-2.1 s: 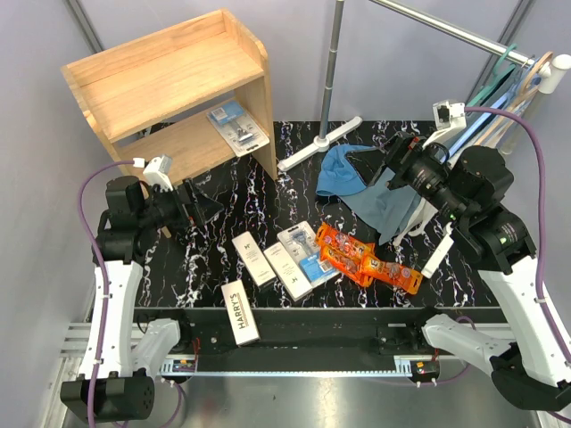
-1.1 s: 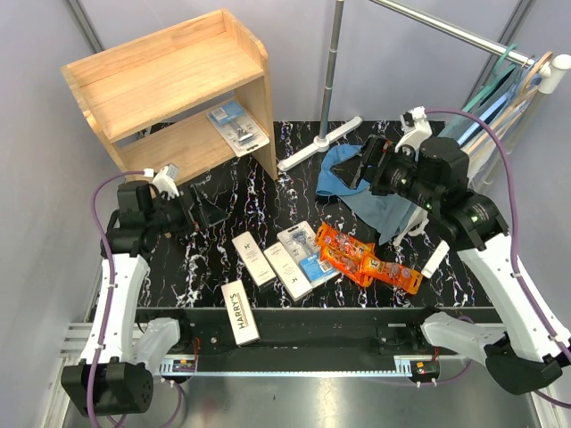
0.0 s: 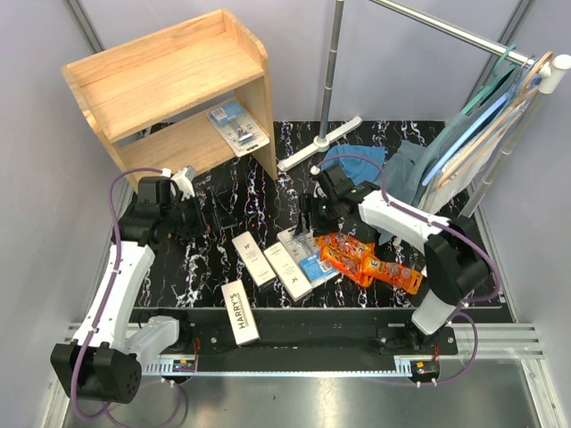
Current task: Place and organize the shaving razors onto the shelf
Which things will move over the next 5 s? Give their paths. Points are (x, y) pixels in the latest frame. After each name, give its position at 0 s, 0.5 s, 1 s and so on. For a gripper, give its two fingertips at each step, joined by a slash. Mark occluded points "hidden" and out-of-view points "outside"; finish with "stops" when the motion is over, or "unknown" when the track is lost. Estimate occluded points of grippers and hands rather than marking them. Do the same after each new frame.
blue razor blister pack: (308, 255) (308, 255) (308, 255) (304, 254) (305, 239) (298, 221) (284, 229) (272, 237) (266, 238) (266, 236) (270, 224)
orange razor bag: (344, 243) (346, 244) (355, 248) (352, 246) (350, 244) stops
white H razor box: (288, 271) (288, 271) (288, 271) (277, 273) stops
robot's left gripper: (211, 229)/(235, 222) (212, 229)/(236, 222) (213, 229)/(237, 223) (214, 229)/(237, 223) (214, 230)/(238, 223) (217, 230)/(240, 223) (232, 228)/(253, 223) (249, 228)/(257, 225) (257, 227)/(258, 226) (257, 225)/(258, 225) (261, 215)/(262, 214)
robot's right gripper: (297, 235)/(313, 235) (298, 242)/(310, 242) (301, 250)/(311, 249) (305, 247)/(305, 247) (306, 234)/(306, 234) (302, 208)/(302, 208) (281, 223)/(281, 223) (272, 229)/(272, 229) (269, 233)/(269, 233) (259, 226)/(280, 217) (273, 214)/(295, 215)

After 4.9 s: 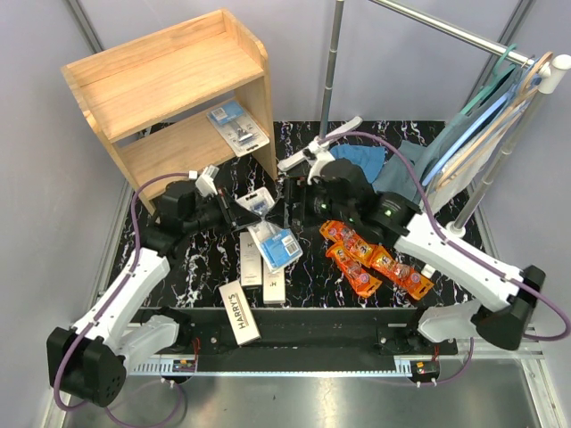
blue razor blister pack: (269, 229) (273, 210) (276, 208) (278, 208) (279, 208) (279, 207) (283, 207) (283, 212) (277, 222) (254, 222) (213, 198)
robot's left gripper: (259, 219)/(260, 218) (263, 204)/(263, 203) (263, 199)/(262, 199) (263, 199)/(262, 198) (263, 202)/(262, 201) (263, 203)/(262, 202) (269, 215)/(265, 207) (230, 202)/(252, 197) (177, 210)/(210, 202) (153, 212)/(189, 202) (149, 214)/(186, 205)
robot's right gripper: (267, 217)/(290, 214) (297, 218)/(314, 223) (302, 226)/(317, 231) (299, 230)/(309, 233) (294, 224)/(298, 225) (295, 224)/(297, 224) (299, 228)/(301, 229) (301, 228)/(303, 228) (293, 237)/(296, 238) (271, 234)/(273, 234) (230, 209)/(232, 210)

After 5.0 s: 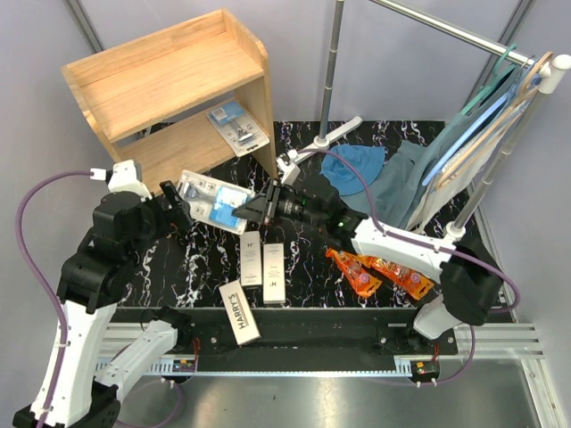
blue razor blister pack: (214, 202) (201, 166) (201, 143) (205, 139) (207, 141) stops
robot's left gripper: (150, 214)/(187, 204) (140, 207)/(177, 196) (141, 210)/(178, 198) (142, 212)/(179, 201) (142, 214)/(179, 203) (143, 214)/(180, 203) (146, 215)/(182, 205) (149, 219)/(185, 209) (169, 226)/(202, 218) (194, 231)/(224, 224) (198, 229)/(227, 222)
robot's right gripper: (235, 213)/(237, 213) (218, 182)/(220, 183) (213, 150)/(215, 152) (214, 148)/(216, 150) (216, 155)/(217, 158) (213, 150)/(219, 162) (214, 154)/(225, 171) (221, 157)/(232, 173) (252, 183)/(266, 196) (305, 227)/(329, 231) (327, 254)/(354, 252)

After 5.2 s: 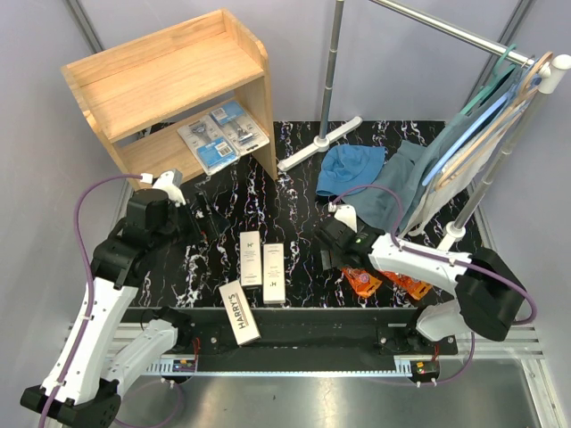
orange razor bag: (353, 270) (352, 271) (348, 269) (324, 260) (288, 257) (276, 261) (274, 261) (274, 259) (274, 243) (274, 223) (277, 224)
robot's left gripper: (198, 230)/(228, 223) (200, 230)/(229, 223) (204, 229)/(233, 223) (221, 230)/(247, 225) (237, 234)/(260, 231) (252, 239)/(262, 237) (260, 239)/(260, 239) (260, 239)/(260, 239) (256, 233)/(256, 233) (251, 211)/(251, 211) (255, 210)/(255, 210)
robot's right gripper: (331, 260)/(354, 258) (344, 266)/(347, 266) (345, 265)/(345, 265) (318, 244)/(318, 244) (276, 251)/(276, 251) (266, 250)/(266, 250) (265, 251)/(269, 250) (274, 248)/(303, 242) (293, 238)/(314, 240) (291, 245)/(306, 250) (286, 241)/(294, 245)

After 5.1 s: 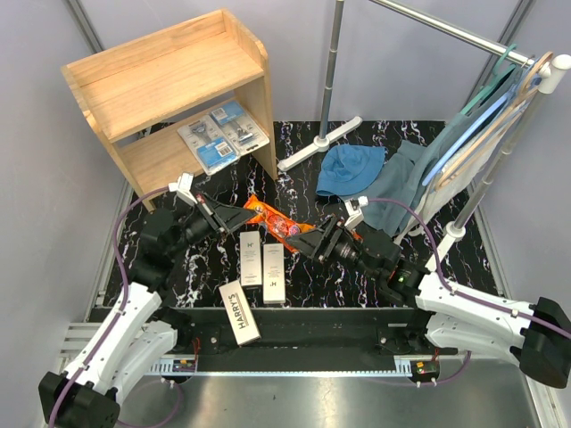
orange razor bag: (277, 224) (276, 229) (274, 229) (273, 230) (254, 227) (225, 212) (193, 181) (177, 163) (168, 152) (176, 148) (181, 147)
robot's left gripper: (255, 211)/(255, 211) (254, 216)/(254, 216) (249, 219)/(252, 217) (207, 218)/(233, 208) (151, 211)/(187, 200) (131, 206)/(170, 194) (125, 209)/(165, 197) (109, 212)/(150, 198) (104, 217)/(146, 203) (106, 220)/(147, 206) (110, 222)/(152, 208)
robot's right gripper: (286, 239)/(293, 243) (288, 241)/(289, 242) (287, 242)/(288, 242) (287, 243)/(287, 243) (271, 239)/(272, 239) (236, 224)/(236, 225) (209, 191)/(210, 192) (187, 171)/(188, 172) (175, 167)/(176, 168) (182, 165)/(182, 166) (192, 159)/(193, 161)

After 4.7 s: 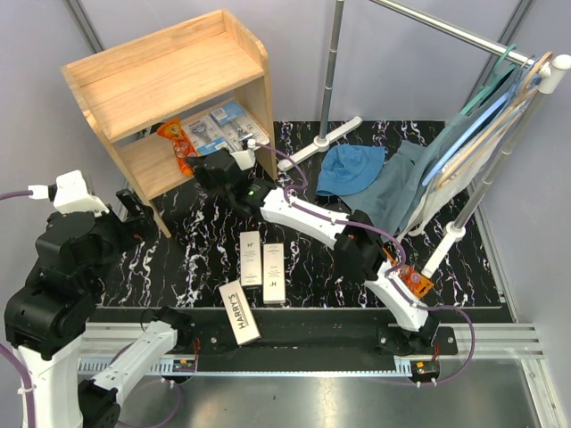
robot's left gripper: (108, 222)/(150, 208) (111, 222)/(152, 209) (112, 223)/(153, 210) (117, 224)/(157, 212) (125, 226)/(165, 215) (148, 226)/(185, 217) (206, 225)/(237, 219) (284, 230)/(312, 231) (319, 227)/(342, 227) (330, 231)/(345, 232) (335, 232)/(335, 232)
robot's right gripper: (189, 162)/(189, 163) (189, 160)/(190, 163) (182, 157)/(191, 169) (183, 164)/(194, 179) (208, 189)/(221, 204) (268, 214)/(285, 225) (299, 218)/(319, 226) (328, 220)/(347, 229) (348, 229)/(367, 239) (354, 236)/(373, 247) (353, 239)/(372, 250)

